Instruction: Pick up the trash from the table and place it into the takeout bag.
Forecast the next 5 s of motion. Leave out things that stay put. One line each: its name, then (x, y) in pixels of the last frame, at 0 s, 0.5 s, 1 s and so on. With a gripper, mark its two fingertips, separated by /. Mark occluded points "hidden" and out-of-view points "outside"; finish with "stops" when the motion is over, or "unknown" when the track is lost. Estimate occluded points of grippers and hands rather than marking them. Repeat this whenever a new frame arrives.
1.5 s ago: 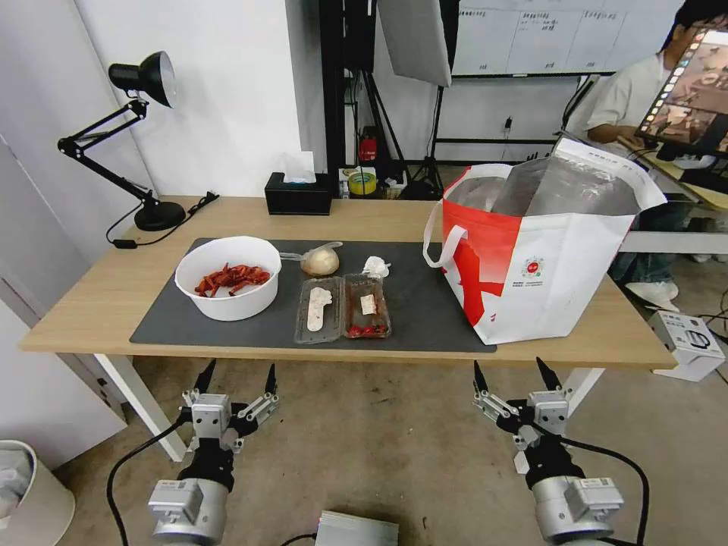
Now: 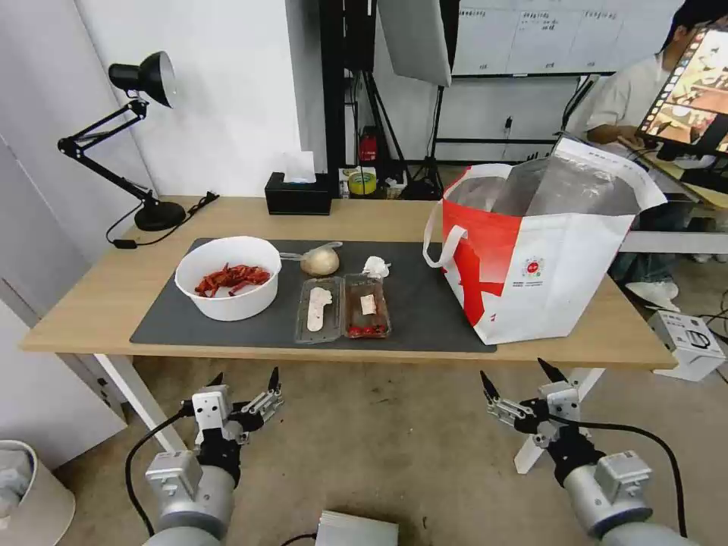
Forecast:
robot's left gripper: (220, 377)/(277, 369) (240, 373)/(291, 358) (284, 381)/(311, 347) (314, 376)/(334, 338) (325, 365)/(345, 329) (334, 356)/(356, 321) (333, 348)/(353, 313) (334, 348)/(355, 314) (331, 346)/(352, 311) (325, 339)/(343, 303) (323, 321)/(337, 284)
robot's right gripper: (541, 363)/(483, 375) (536, 359)/(479, 371) (535, 359)/(477, 371) (533, 361)/(476, 373) (527, 366)/(471, 379) (529, 367)/(473, 379) (528, 370)/(474, 380) (525, 369)/(471, 380) (527, 369)/(473, 379) (526, 372)/(473, 381) (524, 374)/(470, 384)

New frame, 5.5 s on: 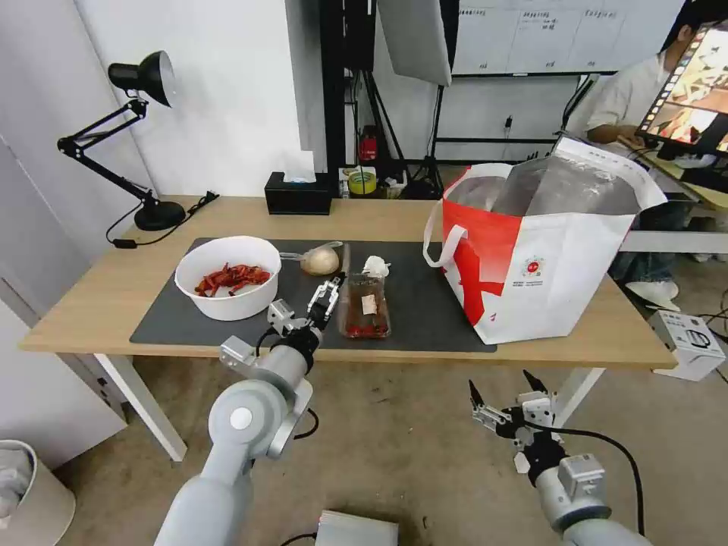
robot's left gripper: (331, 311)/(343, 273) (348, 311)/(364, 274) (340, 279)/(373, 278) (351, 290)/(359, 295) (359, 295)/(359, 295) (362, 303)/(362, 303) (356, 308)/(356, 308) (361, 313)/(362, 313) (361, 310)/(361, 310) stops
robot's right gripper: (526, 374)/(471, 384) (534, 373)/(478, 382) (538, 364)/(481, 370) (528, 348)/(478, 347) (513, 345)/(468, 342) (492, 336)/(455, 325) (460, 327)/(432, 308) (434, 312)/(407, 293) (412, 300)/(383, 282) (395, 294)/(365, 277) (386, 302)/(356, 284)

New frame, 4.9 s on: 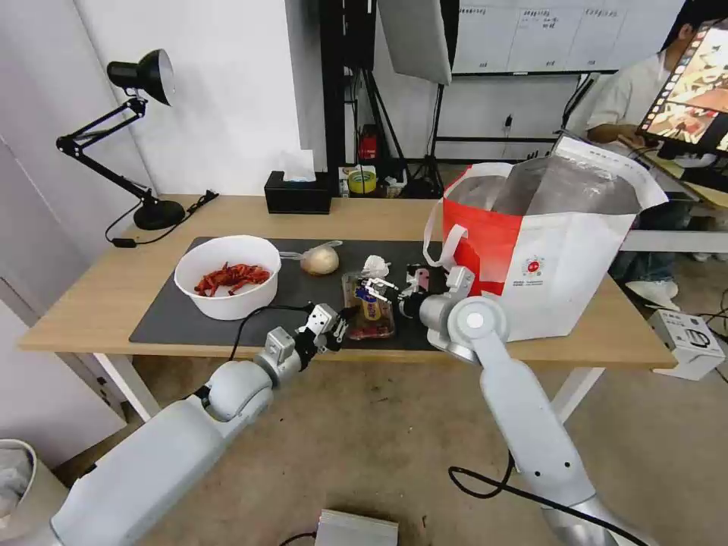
clear plastic food container: (369, 305) (366, 306) (363, 307) (360, 308) (358, 304) (362, 271) (408, 197) (505, 141) (556, 158) (547, 177) (531, 190)
robot's left gripper: (359, 307)/(359, 307) (358, 308)/(358, 308) (360, 305)/(360, 305) (359, 301)/(359, 301) (347, 295)/(347, 295) (296, 333)/(305, 337) (262, 327)/(297, 343) (258, 329)/(305, 349) (267, 328)/(314, 349) (274, 330)/(320, 351) (277, 328)/(323, 350)
robot's right gripper: (389, 301)/(359, 283) (377, 300)/(346, 283) (373, 305)/(348, 292) (367, 304)/(360, 300) (364, 300)/(364, 300) (364, 267)/(364, 267) (403, 177)/(403, 177) (531, 111)/(531, 111) (575, 151)/(575, 151) (559, 165)/(559, 164) (554, 175)/(554, 175)

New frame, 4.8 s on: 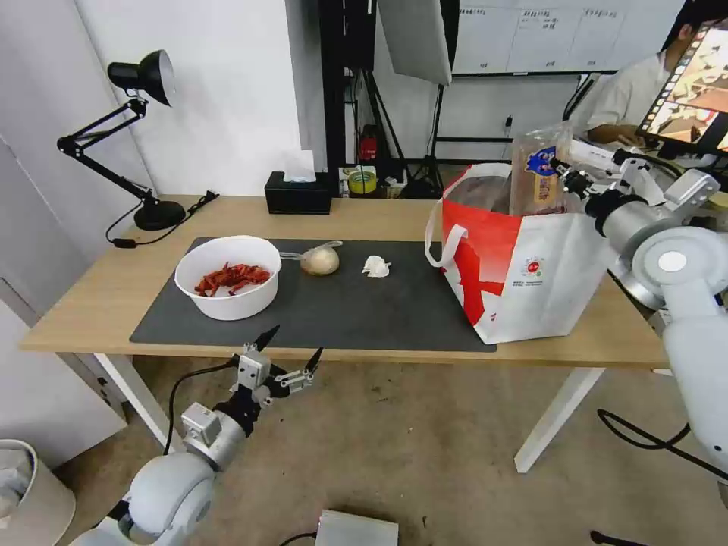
clear plastic food container: (539, 177) (520, 209) hidden hidden hidden hidden hidden hidden hidden hidden hidden
robot's left gripper: (277, 328)/(323, 349) (277, 328)/(323, 349) (276, 326)/(323, 348) (260, 318)/(308, 338) (238, 315)/(288, 334) (229, 329)/(278, 346) (220, 338)/(269, 352) (218, 339)/(268, 353) (229, 334)/(278, 349) (227, 335)/(276, 350) (220, 335)/(269, 348)
robot's right gripper: (555, 165)/(554, 164) (550, 186)/(549, 186) (558, 197)/(543, 182) (549, 148)/(510, 147) (462, 259)/(423, 288) (481, 312)/(437, 334) (496, 333)/(451, 348) (499, 333)/(453, 348) (466, 313)/(423, 328) (420, 281)/(380, 294) (398, 256)/(358, 265)

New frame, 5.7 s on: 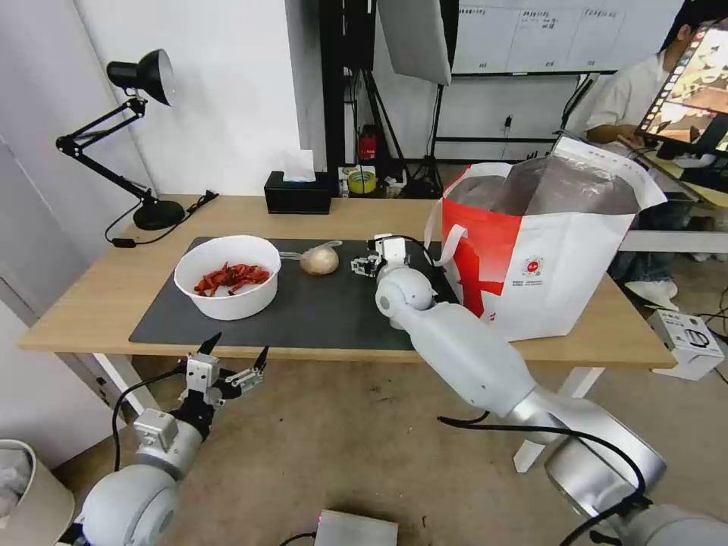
crumpled white tissue: hidden hidden hidden hidden hidden (373, 199) (452, 145) (516, 169) (523, 197) hidden hidden
robot's left gripper: (218, 335)/(268, 348) (218, 335)/(268, 347) (220, 336)/(270, 349) (222, 336)/(271, 349) (223, 335)/(273, 349) (217, 337)/(269, 349) (210, 332)/(263, 343) (219, 331)/(271, 343) (220, 328)/(273, 341) (220, 325)/(274, 338) (221, 320)/(274, 333)
robot's right gripper: (397, 254)/(358, 258) (394, 259)/(356, 262) (396, 265)/(360, 268) (388, 266)/(371, 267) (375, 247)/(375, 247) (345, 216)/(344, 216) (456, 149)/(456, 149) (520, 182)/(519, 182) (544, 178)/(519, 179) (537, 148)/(487, 149) (446, 223)/(401, 245)

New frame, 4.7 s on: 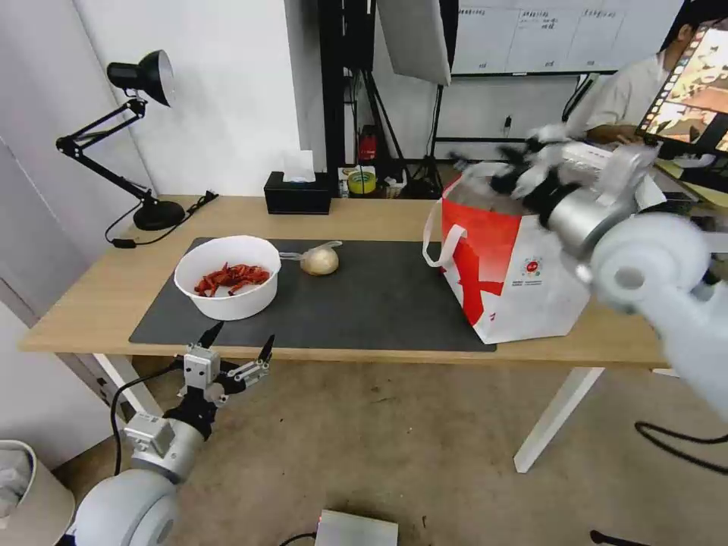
robot's right gripper: (498, 150)/(449, 157) (440, 253)/(396, 277) (476, 311)/(428, 328) (496, 340)/(445, 350) (499, 345)/(448, 354) (499, 345)/(448, 354) (496, 344)/(445, 354) (490, 334)/(441, 344) (467, 294)/(422, 304) (410, 276)/(370, 286) (376, 247)/(338, 254)

